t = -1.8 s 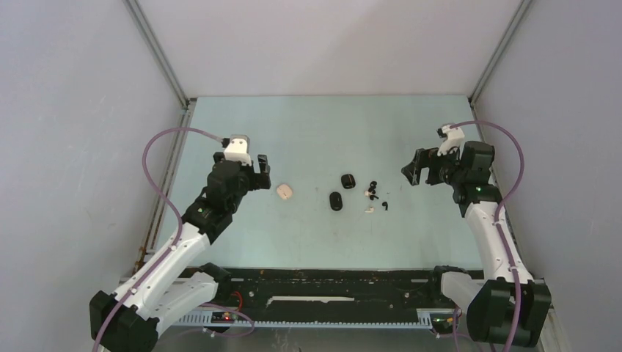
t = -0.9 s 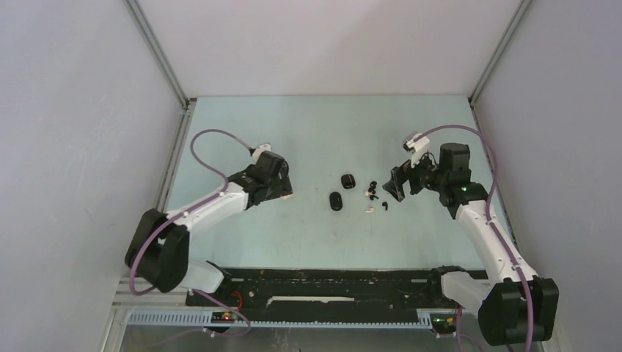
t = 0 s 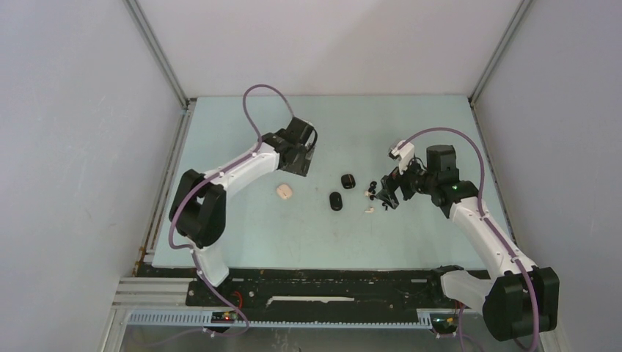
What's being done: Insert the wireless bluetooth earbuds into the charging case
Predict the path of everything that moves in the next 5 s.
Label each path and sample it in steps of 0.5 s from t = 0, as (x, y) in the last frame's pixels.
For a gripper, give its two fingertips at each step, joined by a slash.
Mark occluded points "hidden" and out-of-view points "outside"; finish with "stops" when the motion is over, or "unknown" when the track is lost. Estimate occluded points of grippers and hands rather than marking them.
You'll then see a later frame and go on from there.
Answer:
peach charging case: (284, 192) (284, 192) hidden hidden hidden hidden hidden (319, 202) (340, 214) hidden hidden
robot's left gripper: (281, 166)/(300, 172) (273, 171)/(293, 180) (278, 186)/(297, 194) (282, 201)/(301, 209) (280, 188)/(295, 200) (285, 190)/(297, 201) (289, 193)/(297, 200) (314, 199)/(321, 206) (333, 220)/(338, 224) (337, 227)/(340, 229) (338, 228)/(340, 230)
robot's right gripper: (377, 194)/(394, 176) (377, 195)/(394, 176) (377, 195)/(394, 176) (377, 195)/(394, 176) (377, 197)/(393, 178) (375, 201)/(390, 182) (374, 203)/(389, 183) (369, 206)/(376, 187) (356, 225)/(352, 206) (351, 234)/(345, 217) (344, 227)/(341, 220)

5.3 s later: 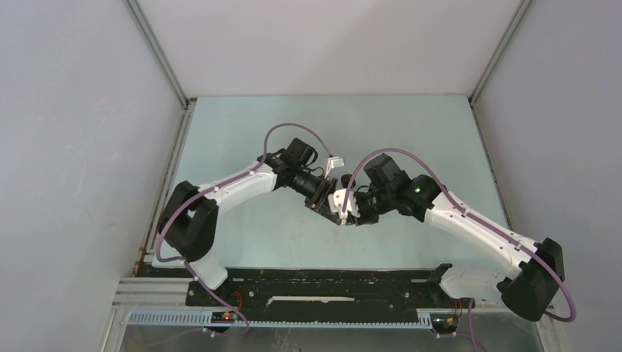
peach charging case: (342, 220) (353, 205) (349, 203) (348, 204) (349, 205) (350, 206) (352, 207) (351, 207) (343, 202) (337, 201) (341, 217)
robot's left gripper: (335, 220)/(340, 222) (323, 190)/(333, 206) (338, 201)/(344, 216) (352, 206)/(354, 218) (353, 209)/(355, 217) (354, 211)/(355, 217) (353, 212)/(354, 217) (352, 211)/(353, 216) (341, 202)/(342, 207) (339, 203)/(341, 208) (342, 222)/(343, 227)
robot's right gripper: (346, 222)/(344, 216) (355, 205)/(355, 200) (354, 203)/(353, 199) (353, 205)/(352, 200) (354, 206)/(353, 201) (354, 207)/(353, 202) (356, 198)/(356, 191) (372, 180)/(374, 172) (367, 194)/(370, 179) (351, 204)/(352, 187) (359, 228)/(358, 201)

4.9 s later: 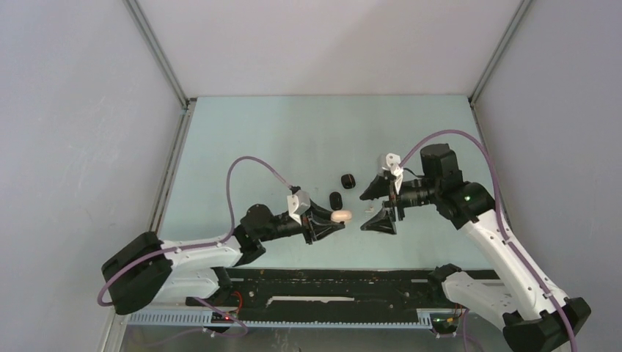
peach charging case: (341, 216) (341, 225) (340, 224) (342, 223) (339, 219) (329, 209) (328, 207) (325, 207) stops
robot's left gripper: (343, 218)/(345, 224) (344, 226)/(345, 231) (345, 227)/(346, 232) (346, 229)/(346, 234) (344, 224)/(345, 229) (332, 213)/(334, 218) (330, 211)/(333, 216) (327, 212)/(330, 217) stops
robot's right gripper: (360, 226)/(359, 199) (349, 230)/(348, 206) (345, 229)/(344, 209) (344, 215)/(344, 197) (361, 188)/(364, 179) (372, 195)/(382, 190) (364, 192)/(367, 189) (371, 187)/(372, 178) (367, 193)/(364, 184) (369, 196)/(366, 188) (368, 196)/(366, 190)

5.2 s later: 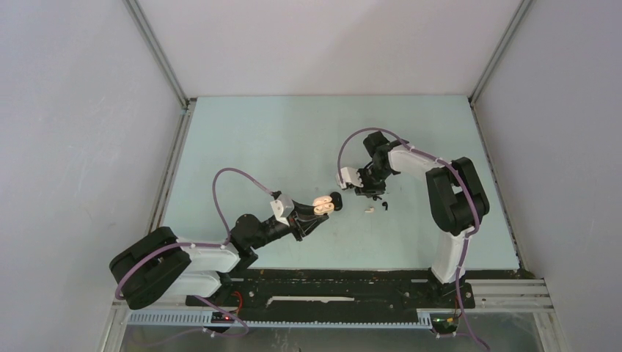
peach charging case: (324, 205) (324, 205) (324, 205) (324, 206) (323, 200) (323, 194) (326, 193) (332, 196) stops
peach earbud: hidden hidden hidden hidden hidden (360, 176) (354, 182) (347, 189) (344, 193) stops
robot's left gripper: (326, 210)/(328, 215) (326, 210)/(328, 215) (326, 211)/(328, 215) (326, 211)/(328, 216) (327, 212)/(329, 216) (330, 198)/(332, 202) (330, 199)/(334, 204) (336, 200)/(339, 204) stops
robot's right gripper: (368, 196)/(366, 190) (367, 196)/(366, 190) (367, 196)/(366, 190) (365, 197)/(365, 193) (365, 156)/(365, 152) (358, 145)/(359, 140) (351, 189)/(353, 184) (346, 191)/(348, 186) (343, 193)/(344, 189) stops

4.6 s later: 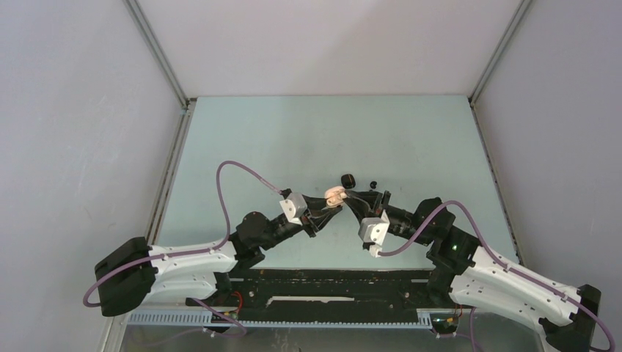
robot's right gripper: (343, 196)/(344, 192) (343, 196)/(344, 193) (344, 197)/(345, 194) (344, 194)/(345, 191) (347, 195)/(347, 192) (347, 194)/(347, 194) (356, 183)/(358, 173) (352, 181)/(361, 171) (342, 194)/(351, 189) (339, 191)/(346, 188) (336, 192)/(342, 190)

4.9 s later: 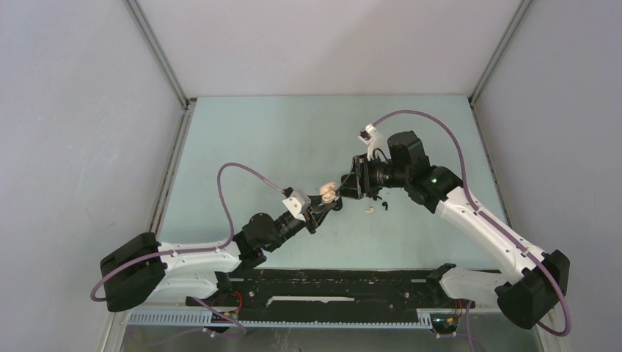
peach charging case: (329, 193) (330, 193) (330, 193) (333, 198) (336, 203) (338, 206) stops
peach earbud: (332, 194) (333, 194) (334, 195) (337, 200) (340, 205) (341, 209) stops
robot's left gripper: (331, 197)/(335, 201) (331, 197)/(335, 201) (331, 198)/(335, 203) (333, 204)/(336, 208) (337, 208)/(340, 212) (340, 213)/(342, 218) stops
robot's right gripper: (336, 192)/(342, 190) (337, 192)/(340, 191) (348, 188)/(350, 186) (353, 200)/(352, 197) (348, 204)/(347, 202) (349, 204)/(347, 204) (351, 207)/(348, 207) (350, 210)/(347, 209) (349, 210)/(347, 210) (349, 211)/(345, 210) (355, 210)/(342, 205)

